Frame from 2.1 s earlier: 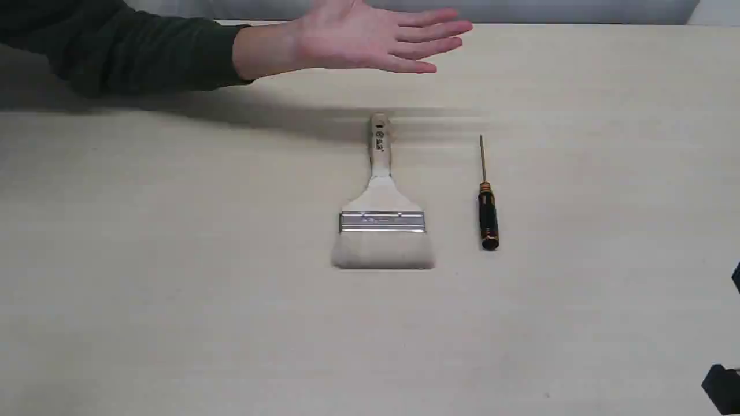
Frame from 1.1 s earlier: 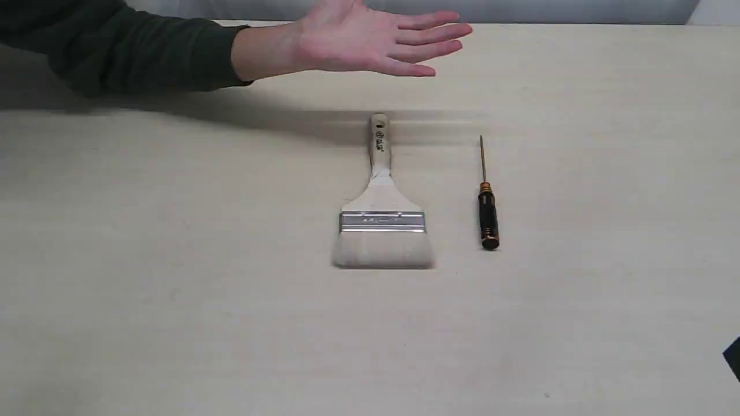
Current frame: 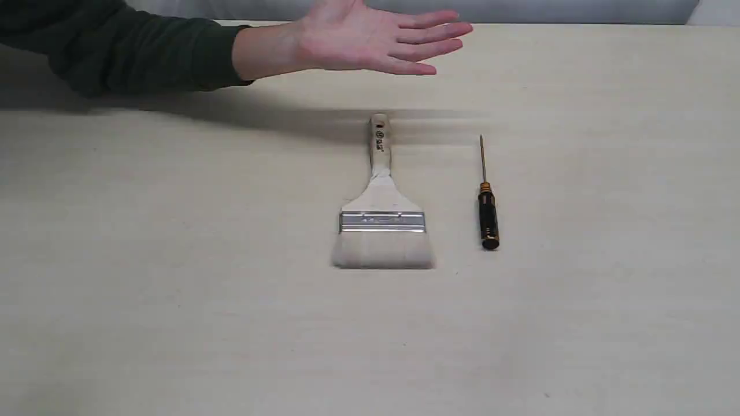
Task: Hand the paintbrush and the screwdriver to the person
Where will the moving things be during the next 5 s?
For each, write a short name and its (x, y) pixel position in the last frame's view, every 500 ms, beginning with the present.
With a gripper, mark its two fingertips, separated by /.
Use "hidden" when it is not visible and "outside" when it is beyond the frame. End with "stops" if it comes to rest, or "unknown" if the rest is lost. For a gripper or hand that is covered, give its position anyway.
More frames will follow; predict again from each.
black and gold screwdriver: (487, 194) (487, 194) (487, 194) (487, 194) (487, 194) (487, 194) (487, 194) (487, 194) (486, 194) (487, 192) (507, 174)
robot's right gripper: outside outside outside (679, 6)/(684, 7) (518, 69)/(535, 69) (474, 133)/(516, 132) (474, 193)/(515, 193) (474, 215)/(514, 214) (484, 211)/(505, 210) (484, 216)/(503, 216) (491, 207)/(509, 204)

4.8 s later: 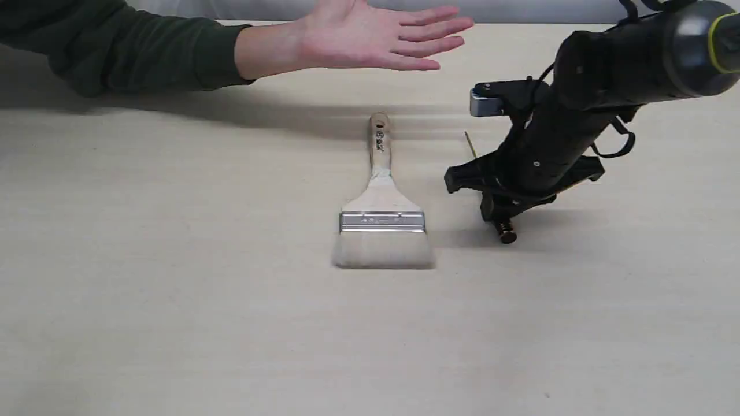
black and gold screwdriver: (489, 190) (534, 152) (539, 101) (496, 42) (435, 6) (417, 12) (407, 20) hidden hidden hidden hidden
robot's right gripper: (488, 214)/(505, 212) (517, 174)/(536, 171) (551, 121)/(572, 118) (495, 42)/(516, 41) (418, 21)/(438, 19) (406, 49)/(425, 47) (385, 32)/(435, 28) (410, 5)/(461, 1) (458, 72)/(509, 67) (477, 157)/(525, 153) (443, 128)/(488, 125)

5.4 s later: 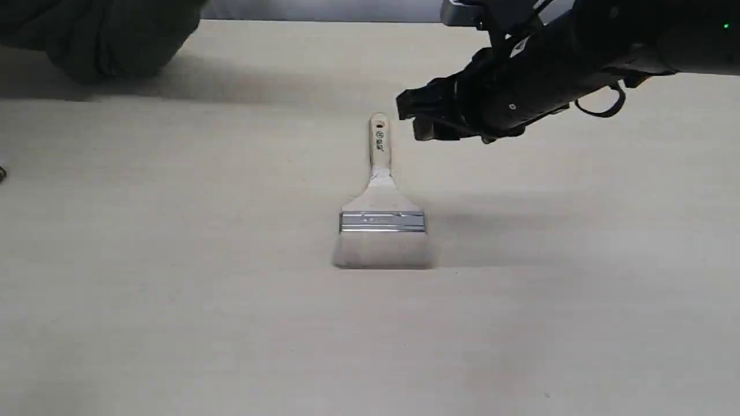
wide paintbrush with wooden handle: (383, 196) (383, 196) (384, 197) (386, 197) (389, 197) (396, 202) (408, 205) (426, 199) (432, 161) (407, 71) (390, 17)
robot's right gripper: (416, 132)/(459, 130) (377, 133)/(417, 133) (373, 148)/(412, 147) (355, 165)/(394, 158) (358, 182)/(397, 177) (375, 195)/(403, 189) (383, 196)/(409, 188) (399, 191)/(425, 181) (408, 147)/(435, 137) (387, 50)/(416, 41) outside

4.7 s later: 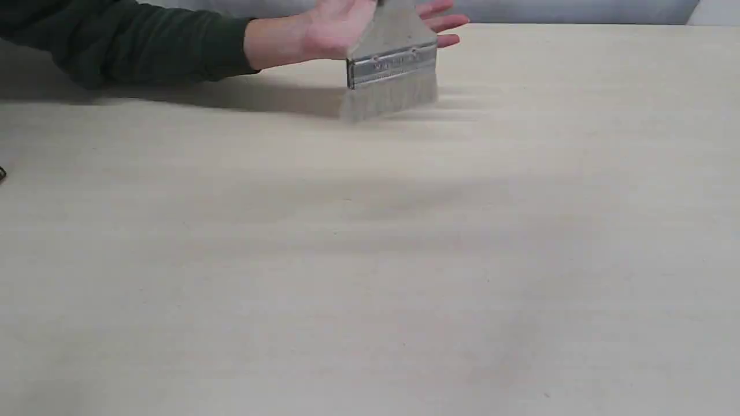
wide paintbrush with wooden handle: (391, 25) (390, 12) (409, 14) (424, 9) (424, 5) (421, 5) (419, 4) (351, 3) (184, 3) (52, 80) (4, 199)
robot's right gripper: outside outside outside outside outside outside outside outside outside (634, 66)/(640, 66) outside

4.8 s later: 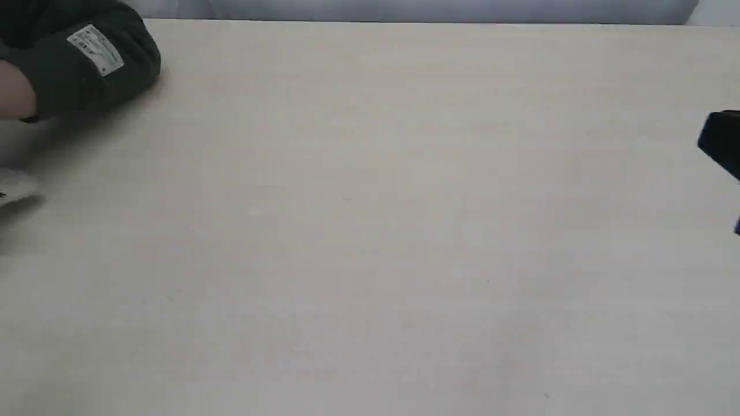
wide paintbrush with wooden handle: (3, 194) (5, 207) stops
robot's right gripper: (703, 130)/(709, 129) outside (729, 221)/(733, 220) (719, 232)/(724, 230) (716, 234)/(721, 232) (707, 249)/(712, 247) outside outside outside outside outside

